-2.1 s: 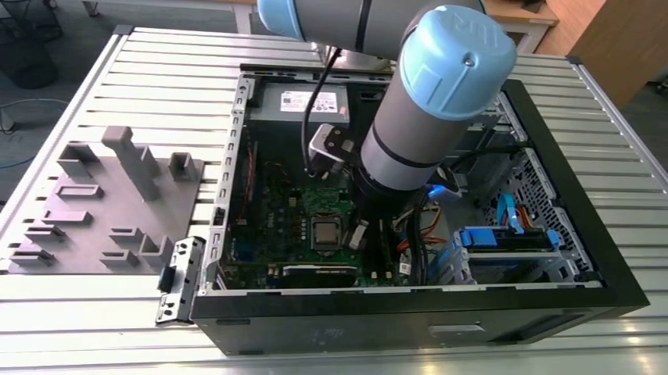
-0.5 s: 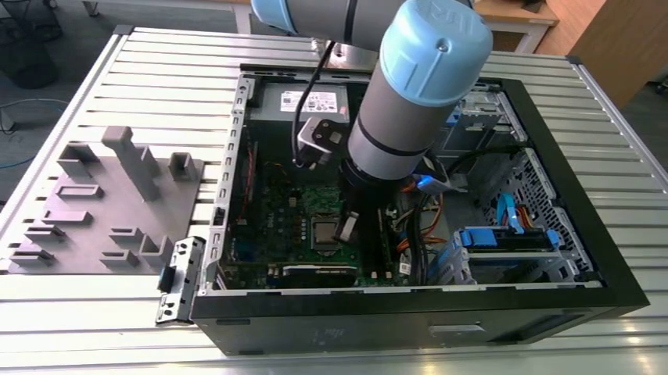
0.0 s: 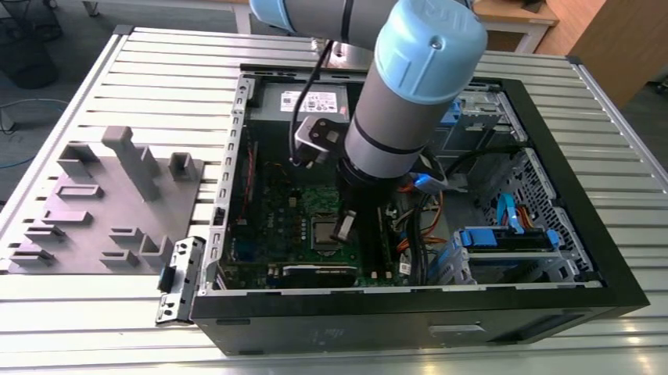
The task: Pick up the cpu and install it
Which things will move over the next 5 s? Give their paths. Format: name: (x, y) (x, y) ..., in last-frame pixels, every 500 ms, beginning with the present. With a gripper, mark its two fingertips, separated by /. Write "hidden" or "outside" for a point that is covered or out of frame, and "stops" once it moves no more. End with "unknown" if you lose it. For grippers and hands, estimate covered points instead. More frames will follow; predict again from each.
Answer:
gripper: (346, 235)/(345, 235) (344, 236)/(343, 236) (343, 236)/(343, 237) (343, 237)/(343, 237) (345, 241)/(345, 241) (346, 243)/(346, 243) (347, 243)/(347, 243) (349, 243)/(349, 244) (351, 244)/(351, 244) stops

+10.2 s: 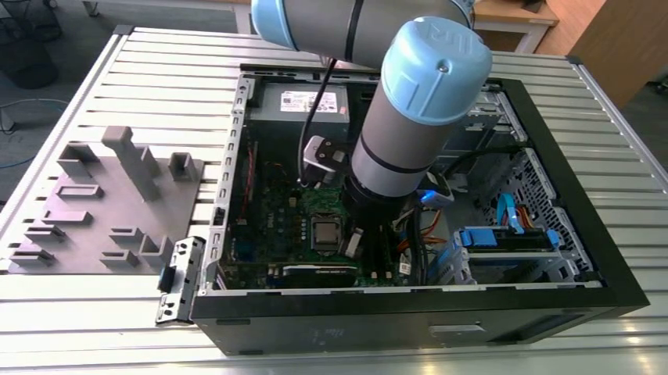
square CPU chip: (347, 249) (346, 249) (345, 250) (345, 250) (344, 250) (341, 249) (335, 247) (331, 246) (329, 245) (329, 242) (329, 239)
gripper: (353, 251)/(353, 252) (353, 253)/(353, 253) (352, 254)/(352, 254) (352, 252)/(352, 253) (351, 252)/(351, 252) (348, 250)/(348, 251) (344, 249)/(344, 249) (340, 248)/(340, 249) (340, 248)/(340, 248) stops

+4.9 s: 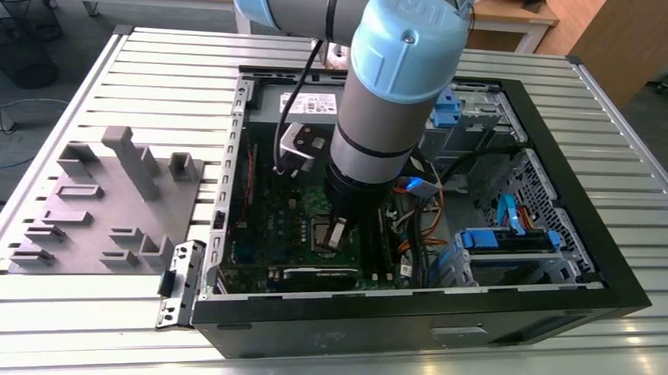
square CPU chip: (329, 241) (329, 233) (330, 224) (331, 216) (332, 211) (333, 210) (335, 209) (336, 211) (336, 216) (337, 221) (337, 225)
gripper: (341, 243)/(341, 244) (341, 235)/(341, 235) (341, 229)/(341, 229) (341, 223)/(341, 223) (341, 218)/(341, 218) (342, 217)/(342, 217) (345, 216)/(345, 217) (346, 217)/(346, 218) (346, 223)/(346, 223) (346, 229)/(346, 230) (346, 233)/(346, 233)

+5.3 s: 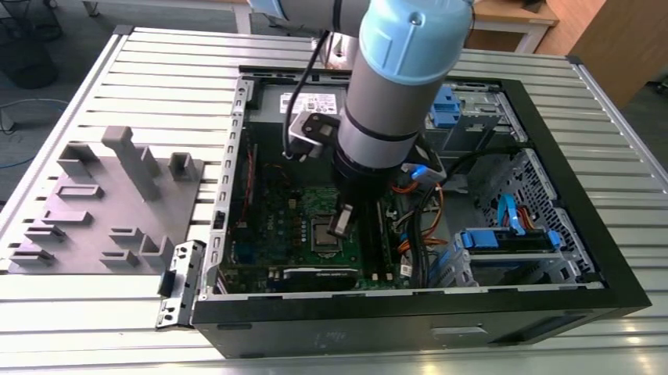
square CPU chip: (337, 228) (338, 230) (338, 233) (337, 236) (338, 239) (339, 241) stops
gripper: (347, 234)/(347, 234) (348, 235)/(348, 236) (348, 237)/(348, 237) (348, 240)/(348, 241) (349, 244)/(349, 245) (350, 246)/(350, 246) stops

